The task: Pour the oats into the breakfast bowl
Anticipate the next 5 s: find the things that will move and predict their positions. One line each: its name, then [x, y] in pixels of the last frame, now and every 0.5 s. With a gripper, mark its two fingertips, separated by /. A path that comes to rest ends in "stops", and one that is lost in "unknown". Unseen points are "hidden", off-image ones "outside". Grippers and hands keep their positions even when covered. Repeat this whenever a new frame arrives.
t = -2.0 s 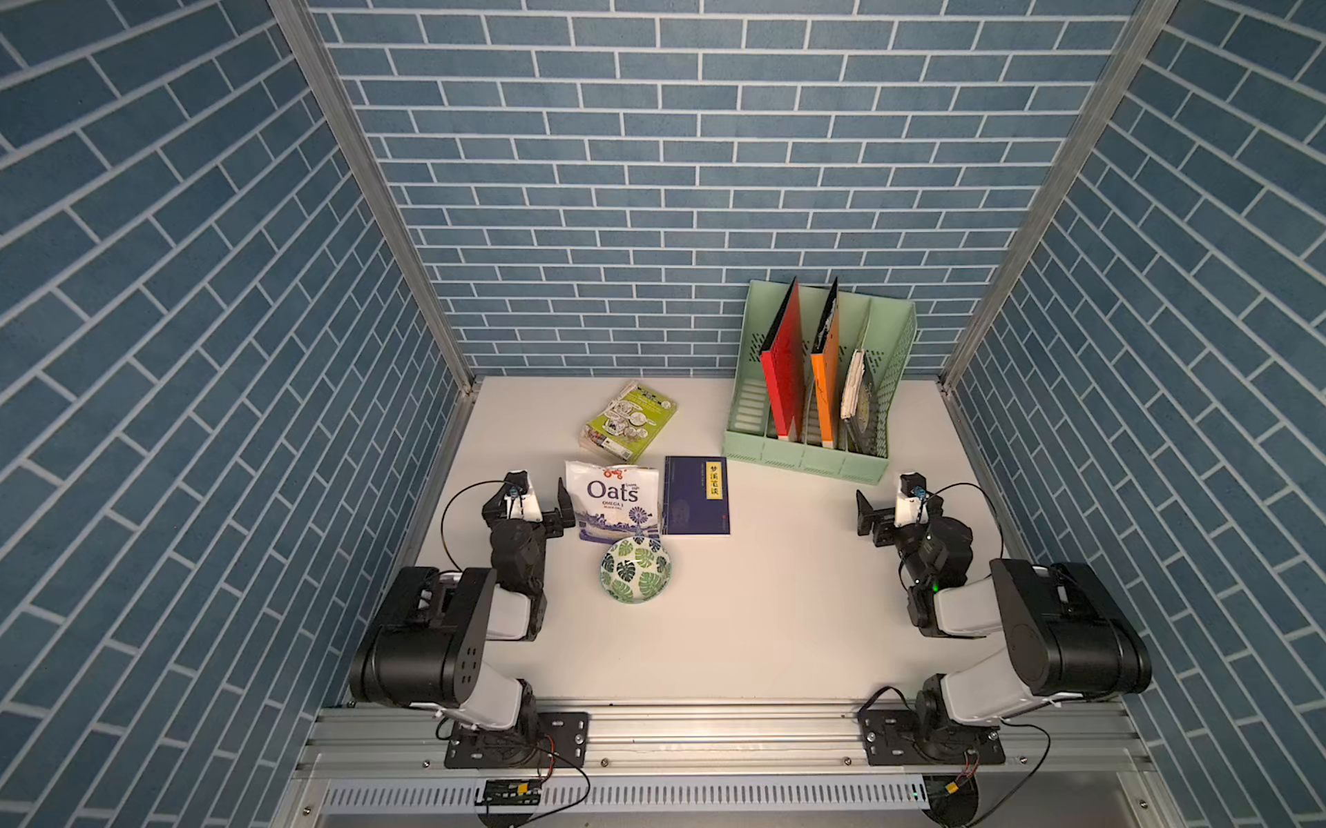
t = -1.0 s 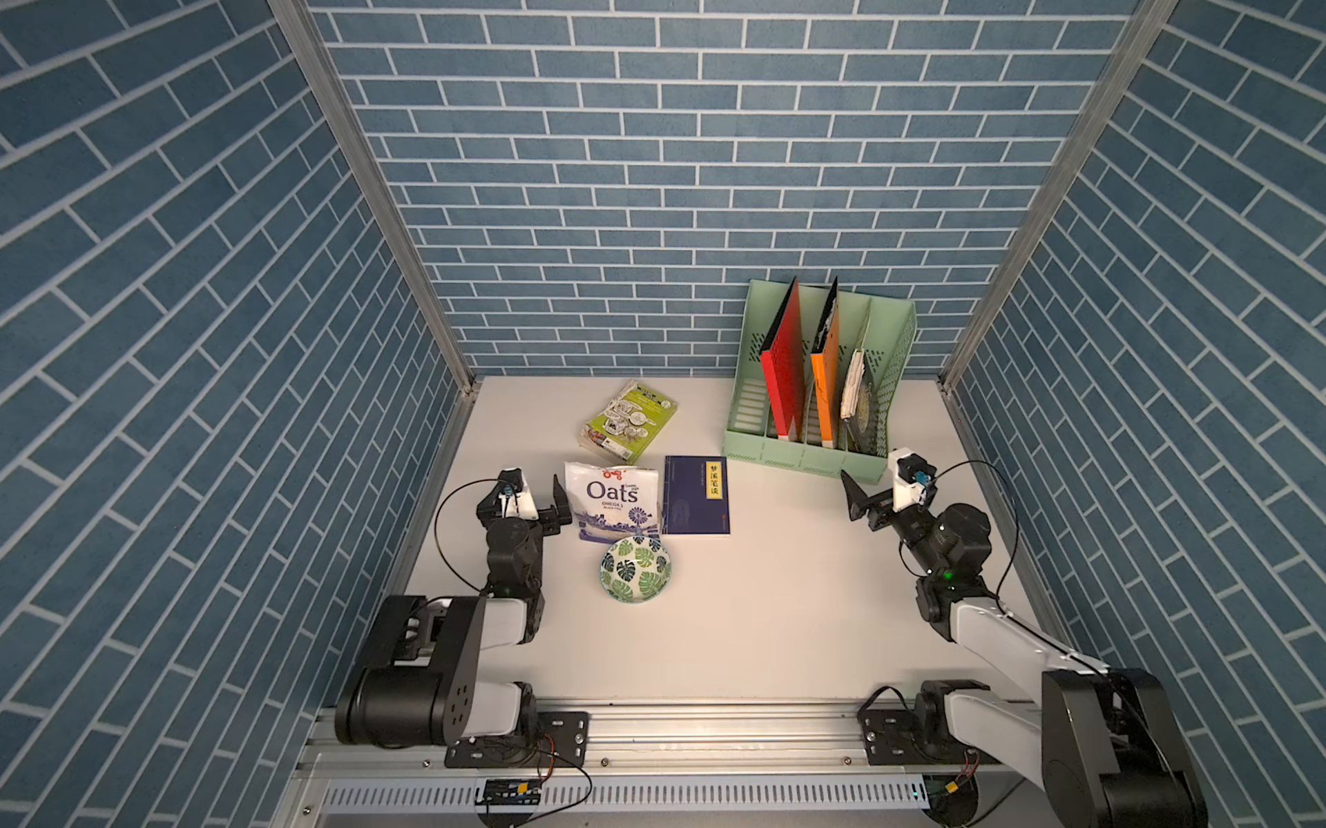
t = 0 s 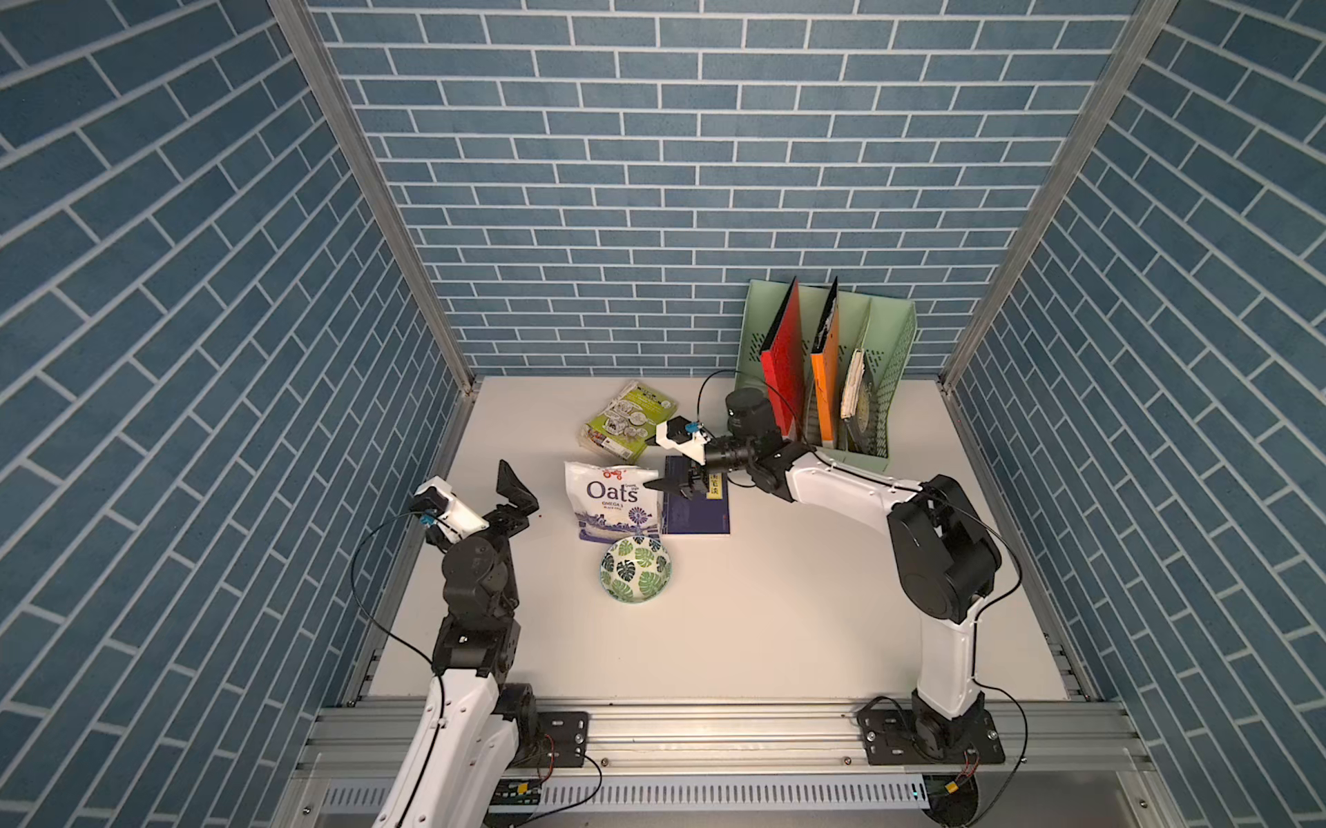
white and purple oats bag: [613, 501] [615, 503] [657, 469] [720, 458] [793, 501] stops
robot's left gripper: [455, 493]/[506, 463] [458, 496]/[509, 466] [459, 494]/[508, 463] [508, 478]/[542, 450] [598, 478]/[628, 455] [669, 448]/[698, 437] [769, 461]/[795, 457] [794, 465]/[811, 463] [800, 466]/[803, 466] stops
robot's right gripper: [643, 486]/[644, 445] [622, 472]/[622, 471] [635, 441]/[635, 440] [741, 417]/[743, 416] [798, 474]/[800, 474] [797, 457]/[845, 451] [857, 458]/[900, 459] [845, 476]/[882, 477] [839, 476]/[873, 477] [811, 474]/[836, 474] [796, 477]/[821, 476]

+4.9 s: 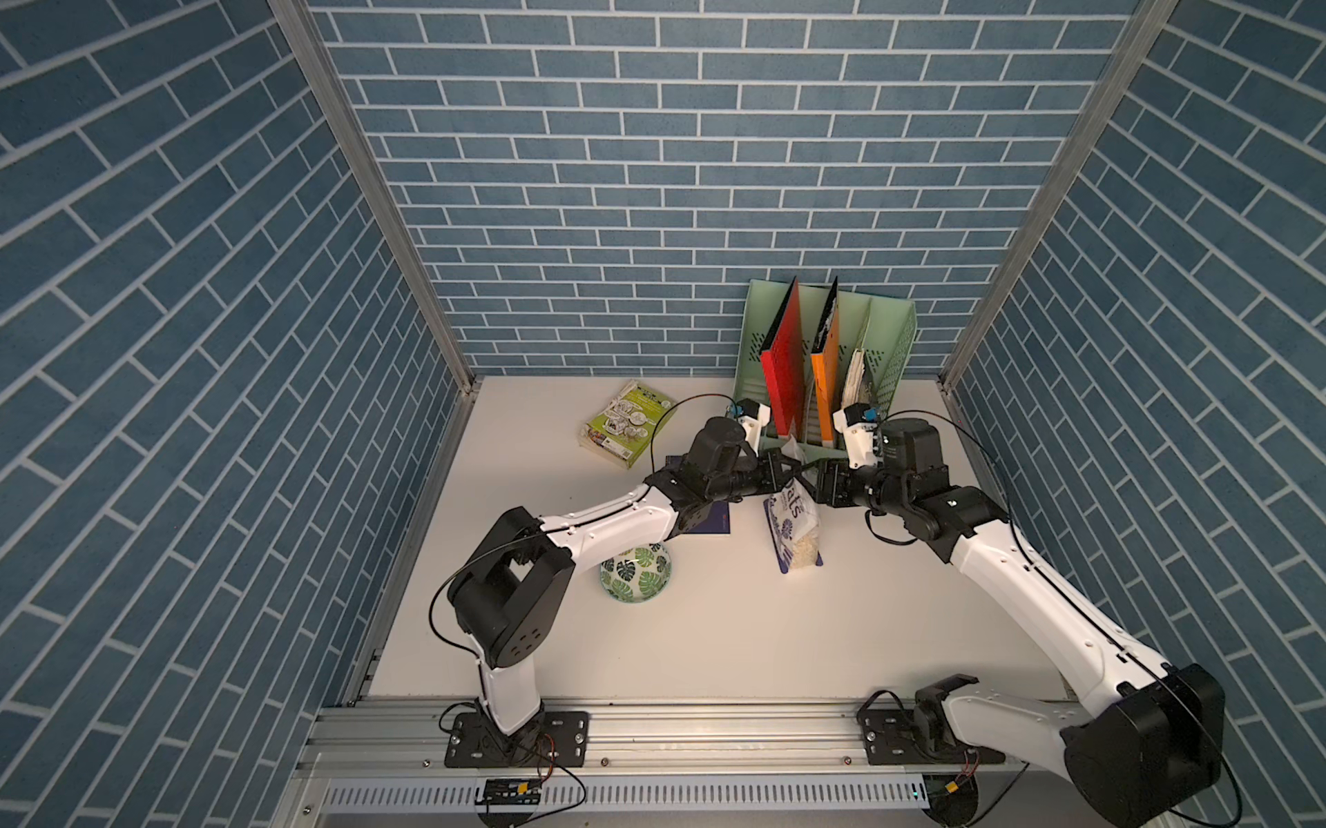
robot's left gripper: [800, 466]/[801, 466] [800, 466]/[801, 466] [796, 463]/[804, 462] [792, 460]/[805, 458] [797, 475]/[809, 474] [811, 473]/[812, 473] [804, 473]/[805, 473] [794, 474]/[794, 474] [788, 473]/[789, 473] [774, 472]/[775, 472] [765, 484]/[766, 485]
robot's right gripper: [795, 472]/[821, 472] [797, 479]/[819, 479] [812, 478]/[813, 478] [813, 478]/[814, 478] [814, 477]/[815, 477] [814, 476]/[815, 476] [839, 466]/[841, 466] [840, 466]/[842, 466] [795, 467]/[817, 463] [815, 457]/[816, 457] [800, 463]/[801, 462]

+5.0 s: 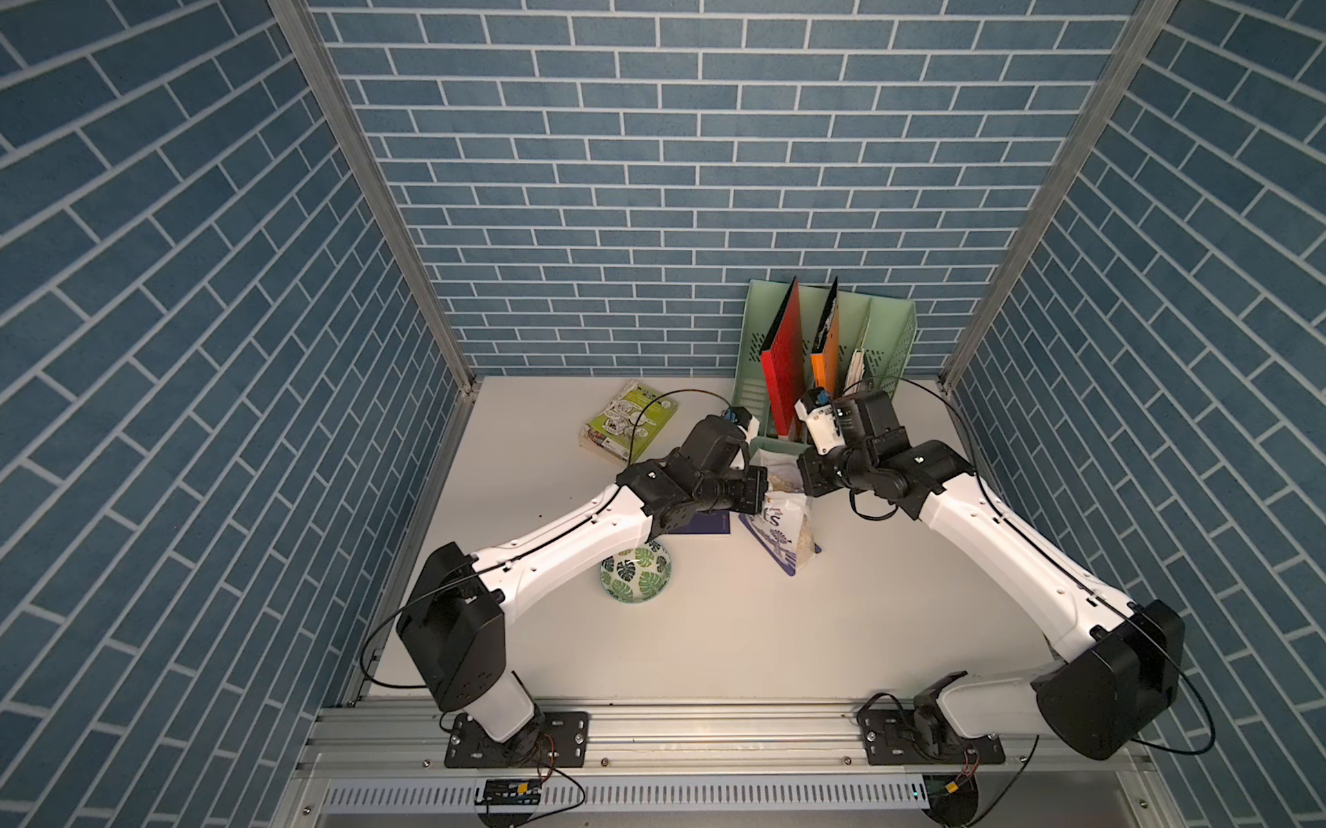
white and purple oats bag: [781, 513] [775, 522] [771, 527] [771, 526] [769, 524] [763, 524] [778, 522] [775, 516] [769, 512] [762, 510] [754, 506]
robot's left gripper: [765, 484]/[766, 485] [743, 456]/[777, 460] [722, 482]/[757, 483] [745, 493]/[766, 493] [754, 496]/[756, 496] [756, 494]/[757, 494] [770, 493]/[771, 493] [779, 475]/[781, 476] [771, 467]/[772, 467] [759, 467]/[760, 467] [750, 471]/[751, 472]
robot's right gripper: [800, 463]/[801, 462] [783, 478]/[784, 477] [783, 477]/[784, 477] [779, 477]/[780, 477] [781, 476]/[782, 475] [798, 465]/[799, 464] [812, 467]/[816, 464] [819, 494]/[863, 473] [785, 567]/[826, 542] [779, 557]/[817, 540] [776, 530]/[815, 512]

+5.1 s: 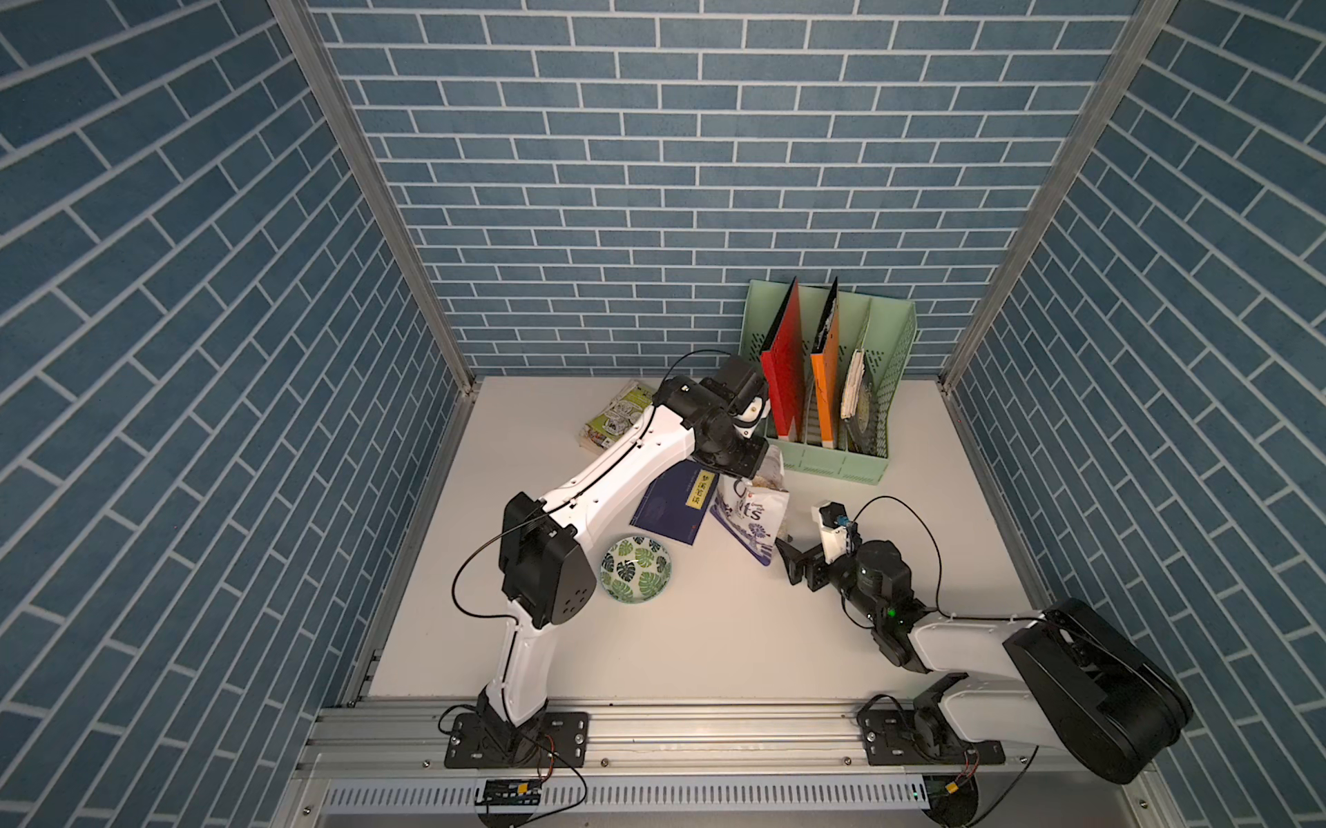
white and purple oats bag: [752, 505] [752, 505] [748, 505] [743, 504] [750, 503] [764, 501] [770, 494] [773, 494] [782, 497] [759, 516] [750, 531]
green leaf-patterned bowl: [634, 567] [634, 567] [634, 567] [634, 567] [634, 567] [634, 567] [634, 567] [643, 569] [677, 571] stops
robot's left gripper: [749, 471]/[751, 471] [748, 470]/[750, 471] [741, 479]/[742, 479] [739, 481]/[740, 482] [723, 451]/[745, 459] [597, 460]/[650, 458] [577, 562]/[623, 540] [612, 568]/[649, 544] [655, 572]/[693, 553] [632, 541]/[671, 521] [575, 527]/[618, 503]
robot's right gripper: [777, 541]/[818, 519] [756, 562]/[792, 530] [743, 542]/[777, 513] [749, 526]/[759, 517] [755, 525]/[765, 516] [778, 528]/[788, 519] [789, 517]/[799, 506] [795, 521]/[804, 510] [811, 524]/[820, 511] [808, 527]/[813, 511] [800, 535]/[799, 518]

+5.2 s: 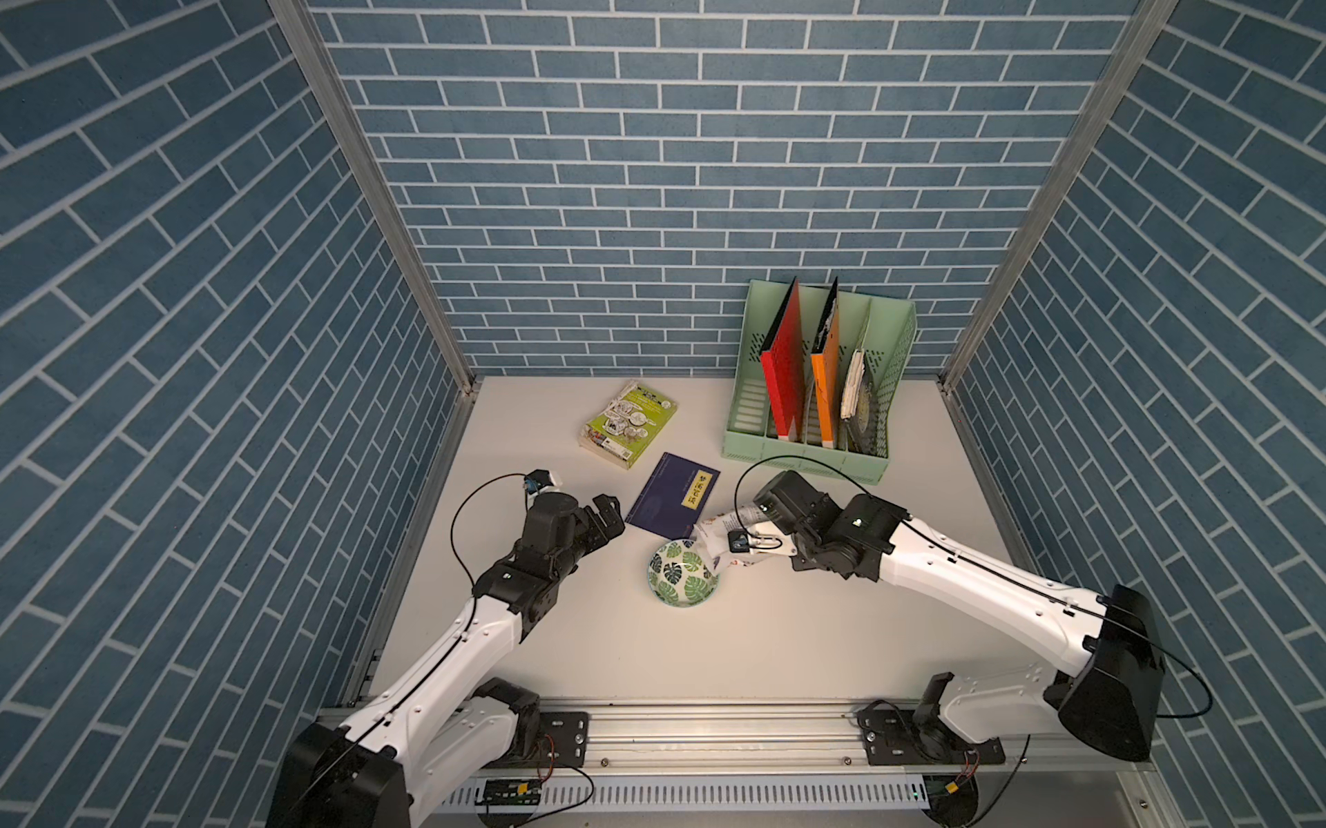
white and purple oats bag: [750, 536] [756, 522] [754, 515] [752, 513] [750, 509] stops
robot's right gripper: [799, 530]/[797, 513] [791, 519]/[785, 504] [780, 516]/[773, 502] [771, 514]/[763, 501] [771, 511]/[762, 498] stops

